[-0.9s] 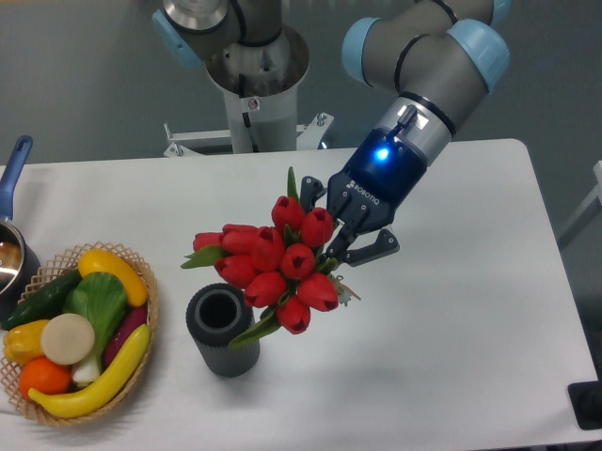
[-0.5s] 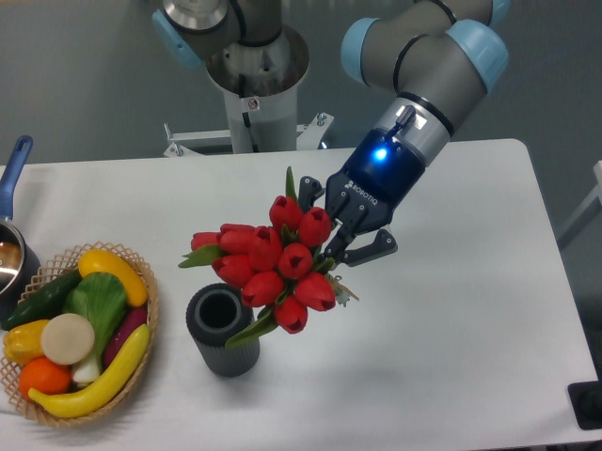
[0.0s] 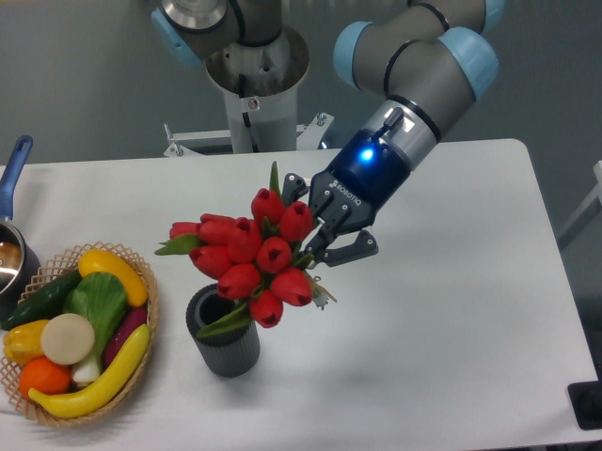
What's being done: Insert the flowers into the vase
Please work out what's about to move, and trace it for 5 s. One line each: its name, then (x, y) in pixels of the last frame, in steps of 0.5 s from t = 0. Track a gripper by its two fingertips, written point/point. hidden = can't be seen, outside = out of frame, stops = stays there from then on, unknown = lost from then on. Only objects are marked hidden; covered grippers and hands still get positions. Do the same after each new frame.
red tulip bouquet: (248, 256) (214, 241) (176, 230) (161, 234) (155, 241) (161, 254) (168, 267) (175, 288) (178, 299) (176, 303) (182, 313)
gripper: (284, 277)/(274, 268) (251, 270)/(242, 261) (199, 261)/(191, 250) (172, 259)/(165, 248) (176, 265)/(169, 254) (185, 281)/(178, 269) (189, 288)/(182, 277) (197, 303)/(190, 291) (201, 309)/(193, 298) (203, 314)/(194, 301) (212, 327)/(189, 291)

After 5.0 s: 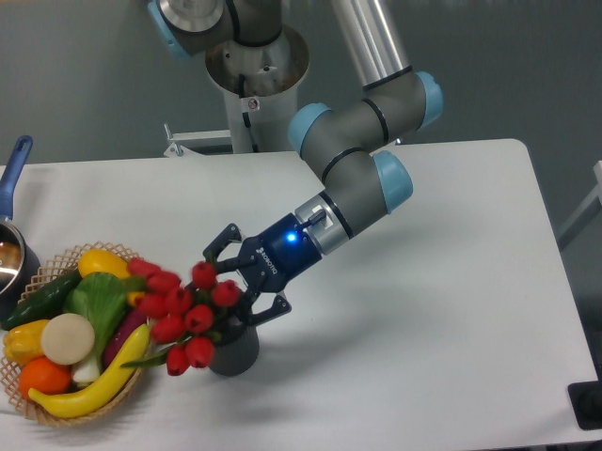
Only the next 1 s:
gripper: (212, 327)/(189, 291) (240, 334)/(207, 284) (324, 309)/(279, 268)

